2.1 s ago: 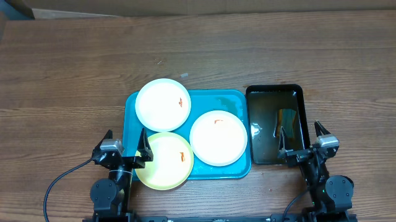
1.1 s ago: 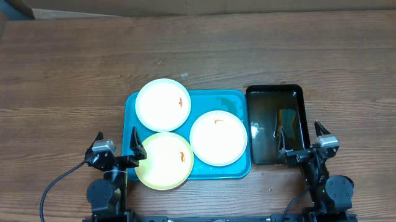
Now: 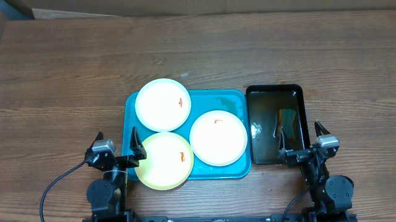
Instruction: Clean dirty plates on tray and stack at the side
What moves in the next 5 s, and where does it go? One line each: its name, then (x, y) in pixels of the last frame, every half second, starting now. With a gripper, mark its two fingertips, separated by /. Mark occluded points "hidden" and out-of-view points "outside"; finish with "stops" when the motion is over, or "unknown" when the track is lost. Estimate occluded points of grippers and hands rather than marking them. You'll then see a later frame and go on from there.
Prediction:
robot's left gripper: (103, 133)/(134, 128) (103, 133)/(134, 128) (105, 132)/(136, 128) (105, 132)/(136, 128) (106, 132)/(137, 128) (105, 132)/(137, 128) (103, 119)/(139, 120) (128, 86)/(156, 83) (165, 124)/(176, 122) (185, 125)/(195, 125) (188, 128)/(195, 128)
robot's right gripper: (283, 128)/(315, 123) (283, 128)/(315, 123) (284, 127)/(316, 122) (295, 125)/(329, 120) (281, 89)/(316, 89) (282, 91)/(315, 101) (315, 87)/(346, 105) (312, 98)/(344, 117) stops

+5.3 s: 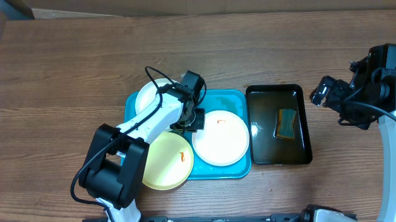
pinkish-white plate: (220, 138) (219, 127) (219, 126) (219, 126) (225, 134) (232, 143) (239, 151) (238, 151) (236, 149) (229, 134) (229, 133)
black water tray: (278, 125) (278, 125) (278, 125) (278, 125) (282, 125) (286, 125) (290, 125) stops
green and yellow sponge: (286, 124) (286, 124) (286, 124) (286, 124) (290, 124) (293, 124) (297, 123) stops
robot's left gripper: (194, 129)/(195, 129) (189, 118)/(196, 120) (200, 118)/(221, 117) (220, 146)/(226, 145) (208, 154)/(216, 150) (210, 153)/(212, 152) (208, 154)/(213, 151) (206, 152)/(216, 148) (206, 145)/(210, 145) (190, 123)/(191, 122) (189, 126)/(203, 127)

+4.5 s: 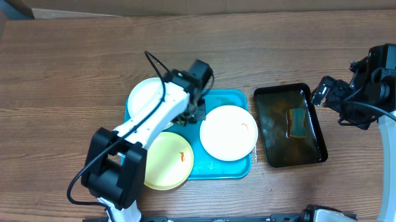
pinkish-white plate: (229, 133) (229, 133) (229, 133) (223, 134) (218, 133) (215, 129) stops
black water tray: (290, 125) (290, 125) (290, 125) (290, 125) (290, 125) (290, 125) (290, 125) (290, 125) (290, 125) (284, 126) (280, 126)
robot's left gripper: (188, 121)/(191, 121) (190, 127)/(204, 128) (195, 133)/(206, 133) (200, 134)/(200, 134) (187, 128)/(188, 128) (187, 128)/(188, 128) (186, 128)/(188, 128) (186, 128)/(190, 128) stops
robot's right gripper: (312, 97)/(343, 115) (312, 97)/(343, 115) (312, 95)/(343, 114) (313, 92)/(345, 110) (312, 76)/(338, 91) (288, 120)/(289, 120) (268, 131)/(268, 131) (269, 135)/(269, 135) (265, 138)/(265, 138) (255, 140)/(256, 140) (258, 128)/(259, 129)

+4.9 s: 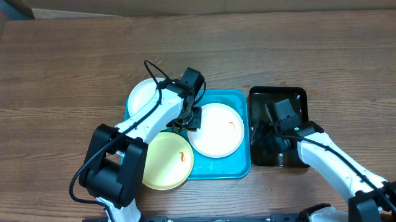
robot's right gripper: (254, 135)/(256, 137) (259, 112)/(259, 112) (249, 110)/(249, 111) (264, 107)/(270, 110) (277, 125)/(292, 130) (277, 126)/(296, 132) (276, 124)/(295, 130) (285, 133)/(286, 133) (276, 121)/(296, 127) (279, 123)/(291, 126) (277, 113)/(295, 119)

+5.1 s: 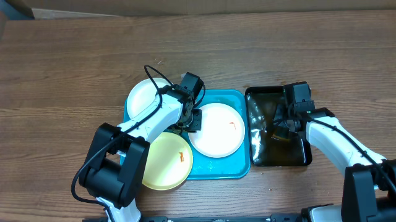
green and yellow sponge: (282, 126) (282, 126) (277, 125) (277, 126) (276, 127) (278, 123) (275, 121) (260, 117) (239, 114) (235, 120) (241, 116)
robot's right gripper: (280, 113)/(293, 117) (278, 113)/(291, 118) (281, 118)/(283, 119) (281, 125)/(282, 125) (273, 122)/(287, 127) (282, 121)/(282, 121) (274, 119)/(274, 119) (267, 112)/(267, 112) (237, 113)/(237, 113) (235, 120)/(235, 120) (212, 126)/(212, 126)

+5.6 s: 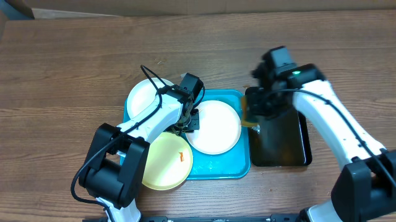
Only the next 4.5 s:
pinkish-white plate: (213, 127) (213, 127) (213, 127) (210, 119) (201, 97) (252, 86) (273, 76) (272, 75) (232, 75) (133, 67)
green and yellow sponge: (249, 112) (264, 118) (280, 125) (284, 125) (283, 126) (283, 126) (283, 126) hidden (283, 126) (283, 126)
robot's left gripper: (183, 129)/(188, 129) (182, 129)/(189, 128) (183, 129)/(188, 129) (185, 130)/(185, 130) (175, 92)/(175, 92) (225, 74)/(225, 74) (255, 72)/(255, 72) (257, 71)/(257, 71) (226, 80)/(226, 80) (122, 70)/(122, 70)
robot's right gripper: (250, 111)/(250, 111) (285, 118)/(285, 118) (279, 119)/(292, 122) (312, 88)/(339, 105) (319, 89)/(345, 107) stops

